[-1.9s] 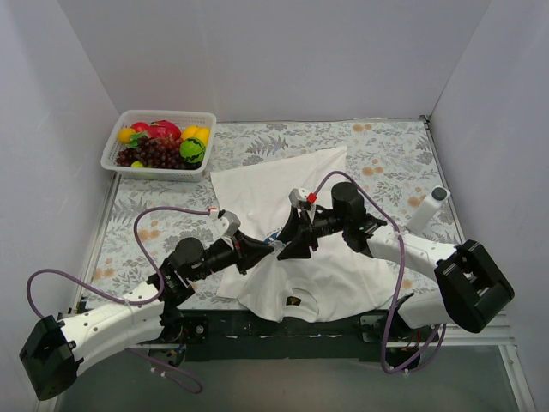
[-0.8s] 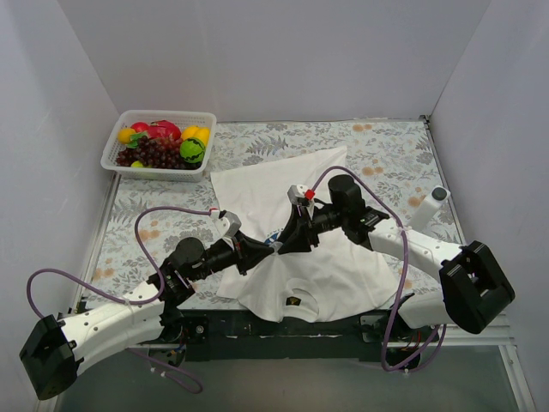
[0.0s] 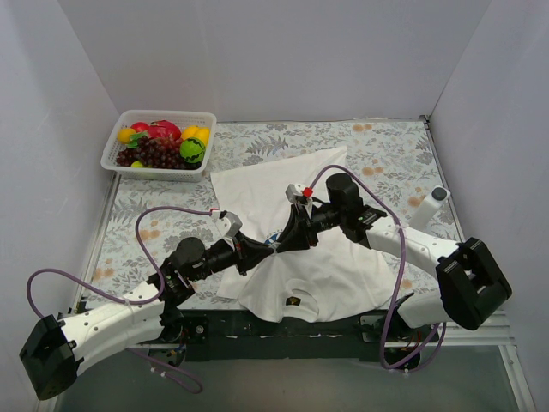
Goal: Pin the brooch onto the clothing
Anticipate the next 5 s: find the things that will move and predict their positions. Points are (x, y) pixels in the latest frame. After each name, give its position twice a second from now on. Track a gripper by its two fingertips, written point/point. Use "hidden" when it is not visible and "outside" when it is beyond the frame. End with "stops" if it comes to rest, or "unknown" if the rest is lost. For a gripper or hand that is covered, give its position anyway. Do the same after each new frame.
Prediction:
round gold and blue brooch: (276, 246) (276, 246) (275, 246) (272, 247) (270, 247) (270, 247) (269, 247) (264, 243) (265, 241) (276, 243) hidden
robot's left gripper: (273, 249)/(274, 250) (274, 249)/(275, 250) (274, 248)/(274, 248) (270, 247)/(271, 248) (267, 246)/(267, 247) (266, 246)/(266, 247) (265, 246)/(265, 247) (259, 242)/(260, 243) (260, 243)/(261, 243) (276, 243)/(277, 244) (277, 244)/(294, 256)
robot's right gripper: (276, 249)/(275, 246) (275, 249)/(274, 246) (274, 247)/(274, 247) (272, 247)/(272, 247) (270, 247)/(270, 247) (271, 246)/(271, 246) (271, 245)/(271, 245) (276, 241)/(275, 233) (280, 249)/(278, 225) (279, 241)/(282, 219) (281, 234)/(286, 212)

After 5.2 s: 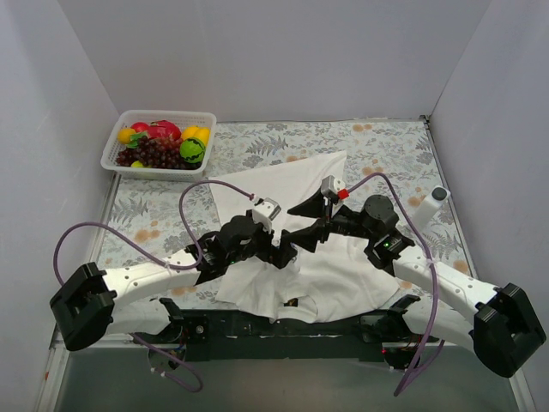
white T-shirt with blue flower print: (299, 244) (299, 244) (299, 244) (299, 244) (299, 244) (299, 244) (299, 244) (299, 244) (299, 244) (299, 242) (296, 224)
robot's left gripper: (274, 236)/(297, 250) (259, 213)/(282, 218) (212, 214)/(231, 198) (200, 216)/(221, 199) (197, 204)/(219, 187) (204, 203)/(223, 192) (204, 193)/(220, 184) (209, 186)/(219, 181) (216, 184)/(217, 184) (217, 183)/(218, 183) (218, 163)/(218, 162)
robot's right gripper: (282, 235)/(287, 211) (283, 235)/(289, 212) (282, 236)/(289, 216) (280, 224)/(291, 207) (311, 183)/(327, 182) (329, 167)/(346, 173) (332, 165)/(348, 174) (331, 154)/(345, 163) (334, 159)/(334, 159) (336, 161)/(336, 161) (341, 140)/(341, 140)

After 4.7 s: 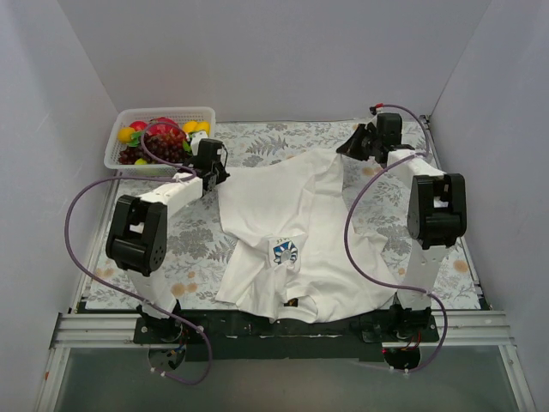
white T-shirt with blue flower print: (298, 241) (294, 208) (287, 158) (286, 129) (290, 156) (290, 170) (295, 132) (300, 94) (300, 164) (301, 158) (303, 105)
round gold and blue brooch: hidden hidden (257, 212) (250, 190) (248, 224) (245, 245) (250, 204) (255, 164) (248, 243) (263, 220) (267, 168)
robot's left gripper: (218, 175)/(219, 175) (215, 146)/(216, 145) (192, 62)/(193, 61) (162, 35)/(163, 34) (156, 44)/(157, 44) (194, 52)/(195, 52) (204, 38)/(205, 37) (143, 19)/(144, 19) (137, 36)/(138, 37) (184, 49)/(185, 49) (167, 28)/(169, 28)
robot's right gripper: (338, 150)/(338, 150) (347, 125)/(347, 125) (376, 70)/(376, 70) (406, 64)/(406, 64) (432, 77)/(432, 77) (394, 73)/(394, 73) (397, 50)/(397, 50) (441, 48)/(441, 48) (461, 81)/(461, 81) (414, 62)/(414, 62) (433, 58)/(433, 58)

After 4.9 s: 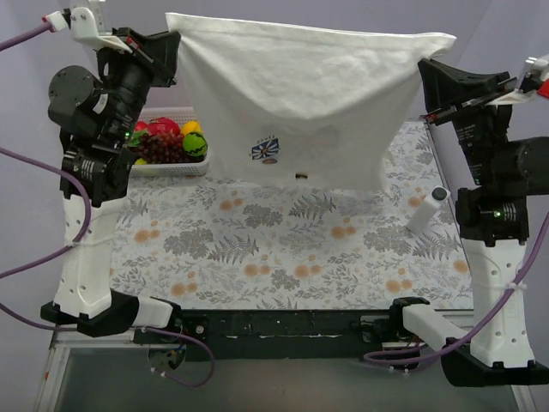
white T-shirt with blue flower print: (303, 100) (302, 143) (302, 190) (304, 170) (304, 125) (302, 171) (299, 219) (296, 231) (291, 234) (287, 223) (287, 220)
round gold and blue brooch: (269, 161) (254, 218) (251, 268) (261, 230) (264, 180) (254, 242) (250, 292) (258, 278) (261, 266) (258, 258) (258, 250)
robot's left gripper: (174, 30)/(175, 30) (139, 39)/(140, 40) (152, 62)/(154, 62) (197, 63)/(198, 63) (156, 55)/(157, 55) (142, 64)/(143, 65) (193, 87)/(194, 87) (214, 135)/(214, 135) (213, 135)/(214, 134) (216, 120)/(217, 120) (213, 118)/(227, 115)
robot's right gripper: (425, 58)/(425, 58) (461, 83)/(461, 83) (469, 109)/(469, 109) (411, 82)/(411, 82) (448, 95)/(448, 95) (463, 112)/(463, 112) (402, 111)/(402, 111) (365, 134)/(365, 134) (349, 134)/(349, 134) (347, 121)/(347, 121) (344, 120)/(347, 120)

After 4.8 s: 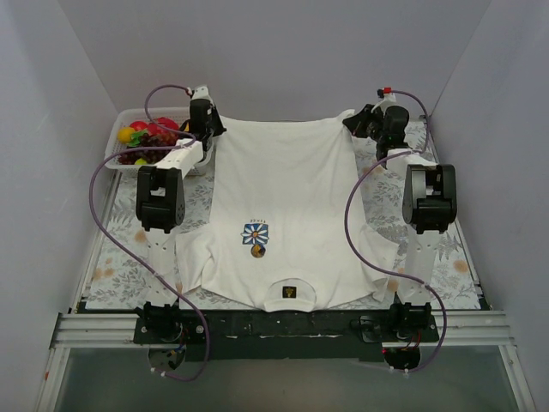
robot's left gripper: (218, 123)/(219, 123) (208, 113)/(232, 106) (208, 106)/(231, 98) (193, 142)/(217, 133) (206, 215)/(207, 213) (197, 236)/(198, 236) (191, 239)/(192, 239) (185, 235)/(186, 234) (175, 236)/(176, 236) (191, 238)/(192, 238) (192, 248)/(193, 248)
robot's right gripper: (345, 120)/(345, 120) (342, 116)/(358, 118) (346, 106)/(365, 107) (340, 152)/(361, 153) (343, 209)/(365, 211) (342, 211)/(363, 213) (319, 228)/(340, 226) stops

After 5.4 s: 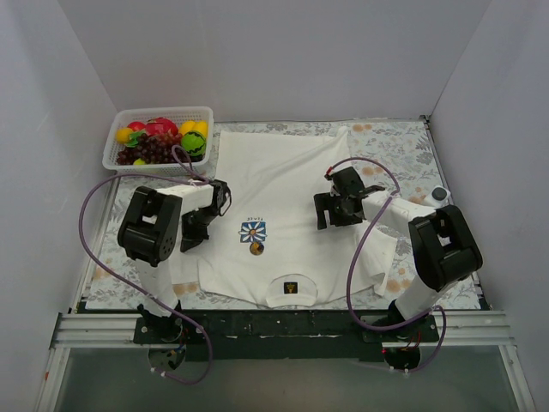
robot's left gripper: (180, 250)/(181, 250) (182, 225)/(183, 225) (236, 196)/(237, 195) (293, 226)/(293, 226) (303, 246)/(304, 246) (307, 246)/(307, 246) (307, 246)/(308, 247) (307, 248)/(308, 248) (303, 249)/(304, 249) (287, 254)/(287, 254) (290, 271)/(291, 271)
robot's right gripper: (319, 227)/(342, 224) (320, 228)/(343, 224) (324, 208)/(349, 204) (356, 214)/(373, 215) (385, 228)/(385, 228) (383, 249)/(383, 249) (387, 244)/(387, 244) (396, 236)/(396, 236) (390, 224)/(390, 224) (382, 236)/(382, 236) (381, 242)/(381, 242)

